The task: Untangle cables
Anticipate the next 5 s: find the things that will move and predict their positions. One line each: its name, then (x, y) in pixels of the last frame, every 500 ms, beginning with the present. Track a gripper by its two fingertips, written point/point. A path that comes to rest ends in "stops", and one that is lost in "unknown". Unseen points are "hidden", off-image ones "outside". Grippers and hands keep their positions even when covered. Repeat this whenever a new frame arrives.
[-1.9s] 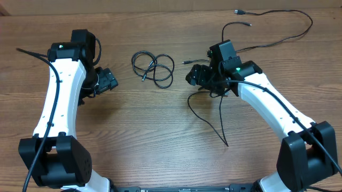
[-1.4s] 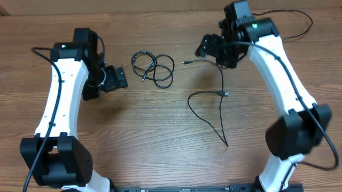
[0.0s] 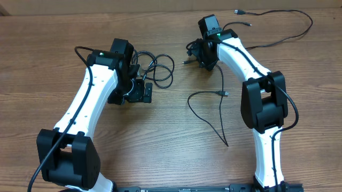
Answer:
thin black USB cable: (211, 101) (211, 101) (212, 99) (218, 94) (223, 88) (217, 82) (215, 80) (217, 80) (220, 80) (223, 79) (223, 78)
robot's right gripper: (192, 55)/(204, 65) (195, 57)/(203, 63) (202, 64)/(202, 64) (220, 49)/(220, 49) (221, 59)/(221, 59) (218, 88)/(218, 88) (211, 95)/(216, 96) (207, 109)/(224, 110) (234, 109)/(251, 113) (259, 73)/(276, 81) (252, 65)/(273, 75)

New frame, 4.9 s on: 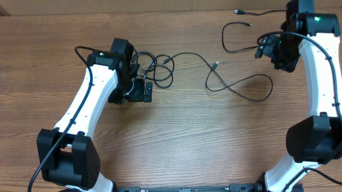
thin black USB cable: (223, 78) (223, 78) (224, 77) (225, 73) (247, 68) (256, 69) (264, 69) stops
robot's right gripper: (257, 58)/(276, 67) (234, 86)/(254, 96) (230, 83)/(237, 88) (252, 80)/(252, 80) (286, 71)/(286, 71) (307, 67)/(307, 67) (298, 66)/(298, 66) (276, 69)/(289, 79) (273, 71)/(289, 83) (277, 84)/(277, 84) (270, 72)/(290, 87)

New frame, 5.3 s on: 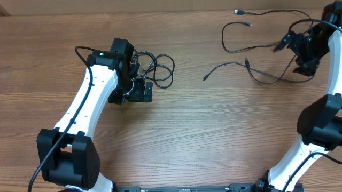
robot's right gripper: (273, 52)/(292, 70) (214, 60)/(236, 69) (203, 73)/(223, 82) (210, 68)/(224, 75) (212, 74)/(220, 78) (221, 77)/(221, 77) (222, 63)/(222, 63) (234, 68)/(234, 68) (256, 73)/(261, 74) (256, 76)/(267, 80) (238, 88)/(246, 91)

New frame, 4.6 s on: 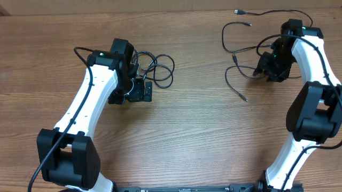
robot's left gripper: (125, 102)/(150, 100) (125, 102)/(150, 100) (125, 102)/(150, 100) (125, 102)/(150, 100) (125, 102)/(150, 100) (125, 101)/(150, 100) (125, 101)/(151, 99) (126, 102)/(151, 99) (129, 104)/(151, 101) (136, 95)/(157, 92) (134, 99)/(158, 92)
robot's right gripper: (254, 75)/(265, 80) (233, 93)/(241, 96) (236, 94)/(242, 95) (240, 82)/(249, 84) (240, 86)/(260, 91) (244, 69)/(267, 78) (238, 89)/(264, 97) (234, 88)/(261, 96) (233, 93)/(260, 101) (227, 94)/(253, 102) (212, 89)/(234, 98)

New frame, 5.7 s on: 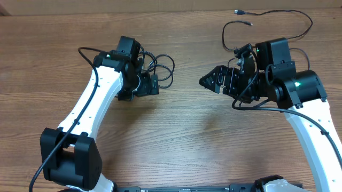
thicker black cable with silver plug: (153, 68) (153, 68) (153, 68) (153, 68) (153, 68) (153, 68) (157, 69) (164, 65) (170, 66) (182, 78) (196, 85)
robot's left gripper: (133, 95)/(157, 91) (134, 72)/(155, 69) (137, 78)/(155, 75) (147, 76)/(160, 73) (151, 84)/(165, 80) (152, 85)/(163, 81) (157, 84)/(158, 84) (163, 73)/(163, 73) (158, 74)/(158, 74) (177, 81)/(177, 81) (190, 88)/(190, 88)
robot's right gripper: (203, 84)/(223, 90) (205, 88)/(226, 97) (204, 90)/(226, 99) (204, 91)/(226, 101) (205, 93)/(228, 102) (206, 94)/(229, 102) (206, 94)/(229, 102) (206, 94)/(229, 102) (202, 89)/(224, 97) (191, 91)/(212, 97) (196, 88)/(220, 93)

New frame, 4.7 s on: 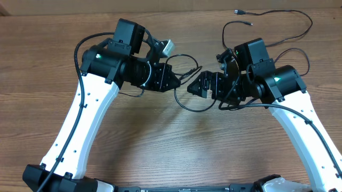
thicker black cable with silver plug: (190, 81) (200, 87) (175, 93) (160, 87) (182, 99) (195, 106) (197, 106) (195, 105) (182, 99) (174, 95) (147, 90)
robot's left gripper: (179, 84)/(179, 84) (193, 88)/(193, 88) (166, 88)/(166, 88) (158, 86)/(158, 86) (179, 100)/(179, 100) (187, 107)/(188, 107) (190, 108)/(190, 108) (193, 112)/(193, 112) (138, 101)/(138, 101) (113, 98)/(113, 98) (92, 99)/(93, 99)
robot's right gripper: (190, 91)/(212, 96) (210, 90)/(237, 98) (233, 88)/(261, 101) (225, 82)/(251, 96) (205, 74)/(229, 87) (199, 88)/(224, 94) (201, 96)/(226, 102) (212, 95)/(238, 102) (231, 92)/(257, 103) (230, 93)/(255, 105) (222, 97)/(246, 108)

